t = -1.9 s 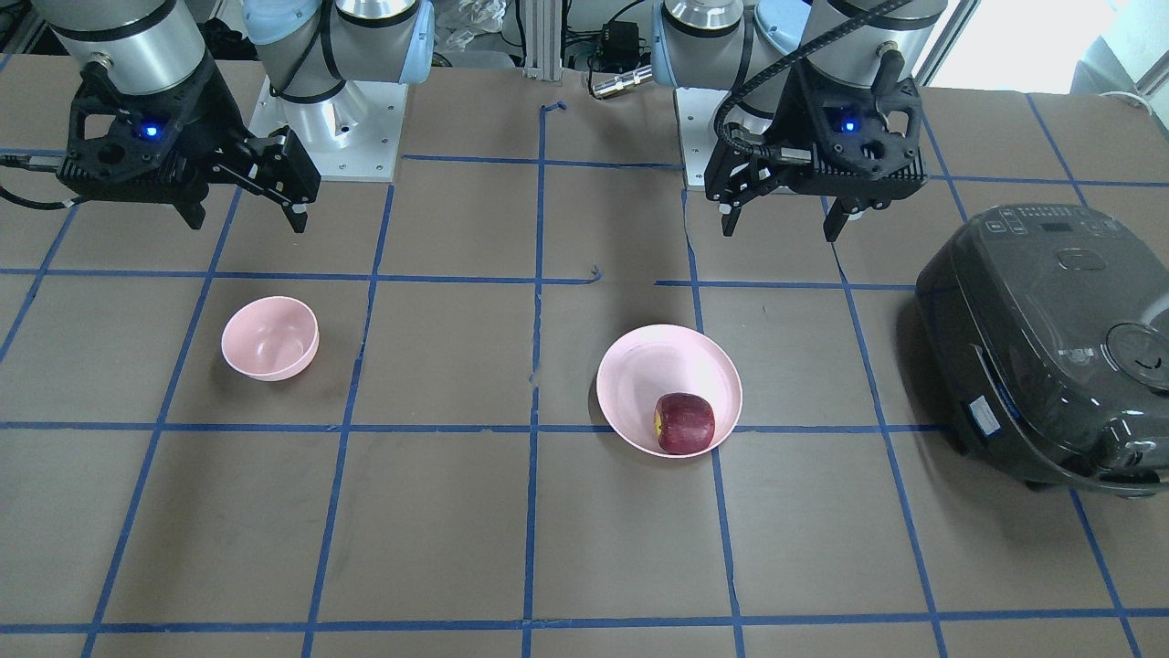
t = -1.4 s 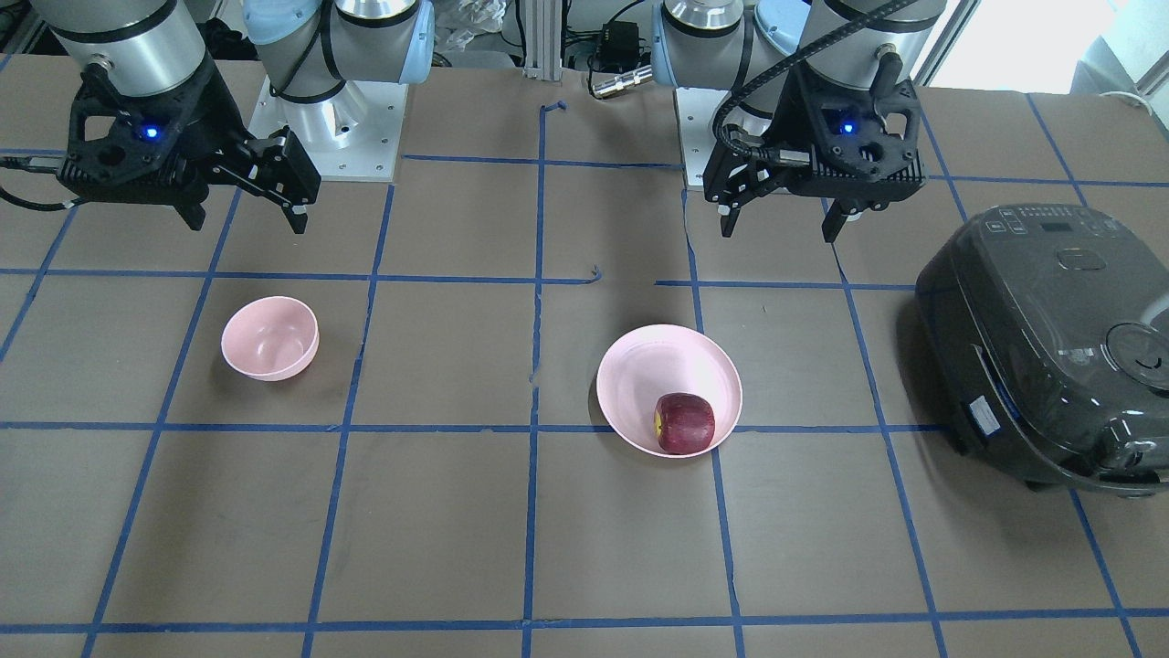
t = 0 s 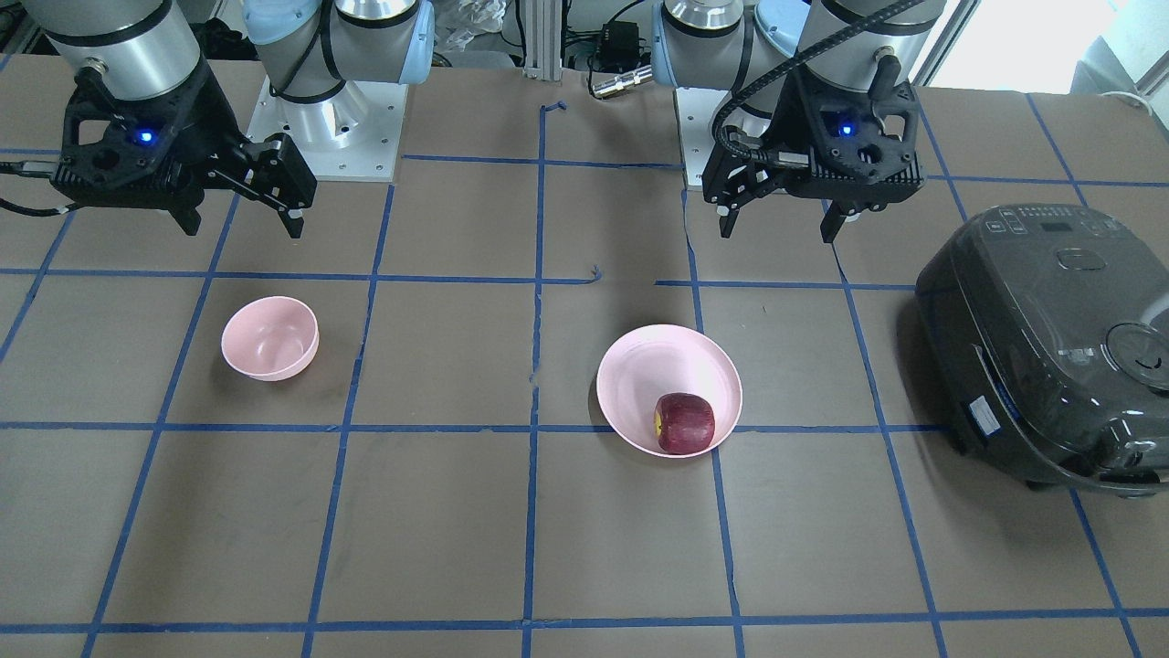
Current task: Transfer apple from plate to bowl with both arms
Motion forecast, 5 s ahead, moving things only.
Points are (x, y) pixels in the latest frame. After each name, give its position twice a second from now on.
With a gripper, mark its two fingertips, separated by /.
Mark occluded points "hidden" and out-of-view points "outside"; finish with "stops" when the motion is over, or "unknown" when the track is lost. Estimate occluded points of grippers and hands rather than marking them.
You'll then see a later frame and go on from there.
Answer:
small pink bowl: (270, 338) (270, 338) (270, 338) (270, 338) (270, 338) (270, 338) (270, 338) (275, 340) (288, 344) (339, 346) (406, 347)
robot's left gripper: (819, 237)/(727, 234) (819, 237)/(727, 234) (819, 240)/(727, 236) (812, 281)/(722, 278) (791, 367)/(708, 369) (768, 421)/(692, 425) (748, 430)/(678, 433) (729, 430)/(663, 431) (721, 430)/(657, 431) (711, 426)/(657, 426) (712, 421)/(662, 420)
robot's right gripper: (295, 231)/(201, 228) (295, 230)/(202, 227) (289, 241)/(197, 236) (237, 270)/(146, 271) (214, 327)/(132, 336) (247, 334)/(179, 344) (271, 338)/(207, 346) (263, 346)/(227, 351) (246, 352)/(243, 353) (320, 354)/(317, 354) (384, 358)/(382, 359)

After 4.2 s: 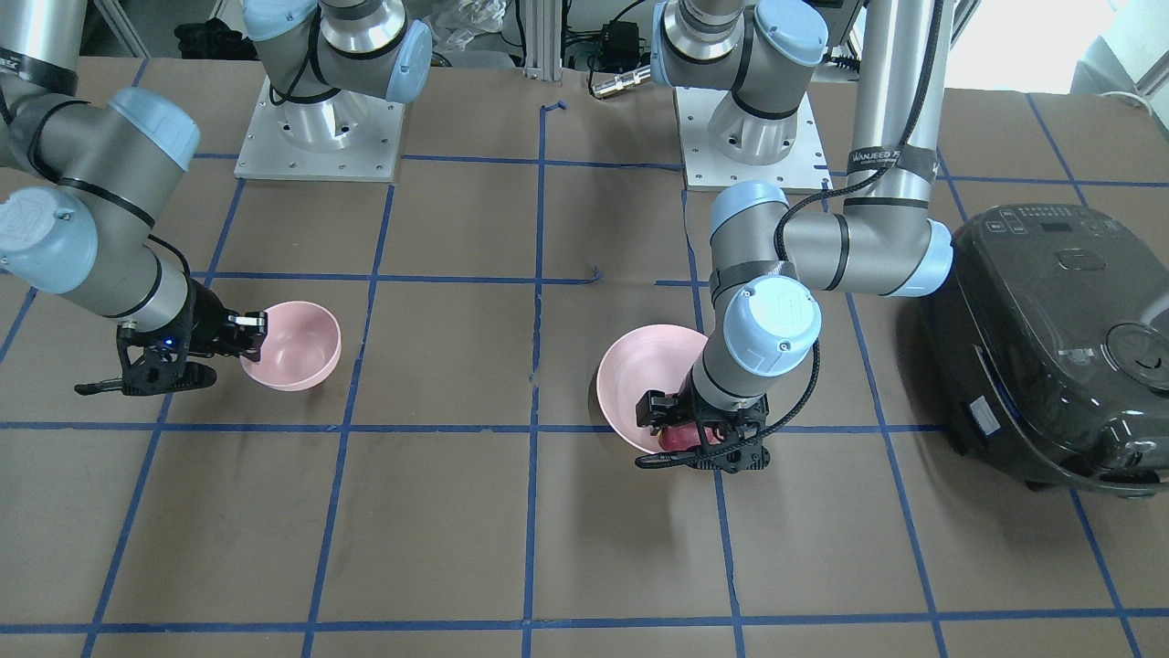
dark red apple: (685, 422) (685, 422) (682, 421) (639, 403) (595, 384) (551, 366) (499, 356) (447, 346) stops
small pink bowl: (292, 345) (360, 346) (424, 347) (429, 348) (434, 349) stops
robot's left gripper: (719, 429)/(655, 429) (709, 424)/(660, 424) (715, 421)/(664, 420) (719, 416)/(666, 414) (681, 400)/(626, 399) (579, 370)/(523, 371) (498, 342)/(443, 344) (469, 343)/(415, 347) (469, 353)/(416, 358) stops
robot's right gripper: (257, 353)/(254, 353) (350, 353)/(347, 354) (391, 357)/(388, 358) (410, 351)/(402, 352) (417, 344)/(359, 354) (326, 316)/(245, 321) (237, 322)/(153, 318) (174, 308)/(79, 295) (170, 296)/(73, 284) stops

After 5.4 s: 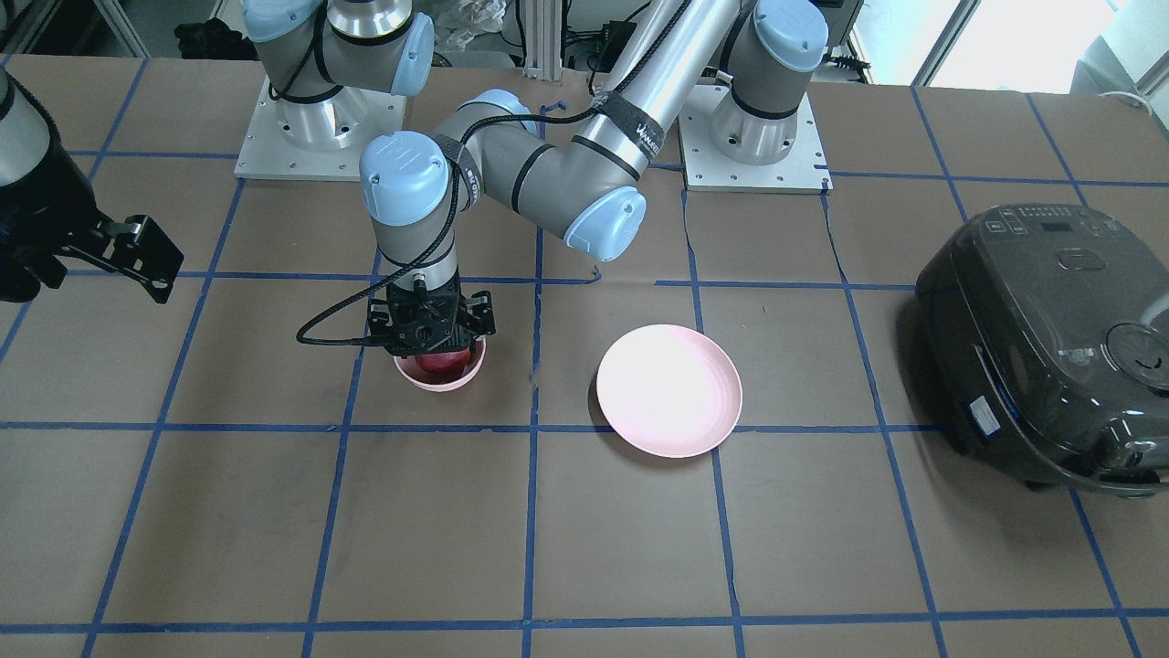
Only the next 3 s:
robot's left gripper: (469, 350)/(409, 355) (476, 342)/(406, 342) (573, 316)/(494, 314) (753, 280)/(665, 278) (859, 267)/(766, 266) (877, 264)/(781, 265) (869, 263)/(774, 262)
robot's right gripper: (163, 294)/(65, 280) (163, 290)/(64, 277) (223, 278)/(125, 268) (322, 245)/(232, 240) (341, 236)/(252, 231) (332, 238)/(241, 231) (326, 239)/(235, 231)

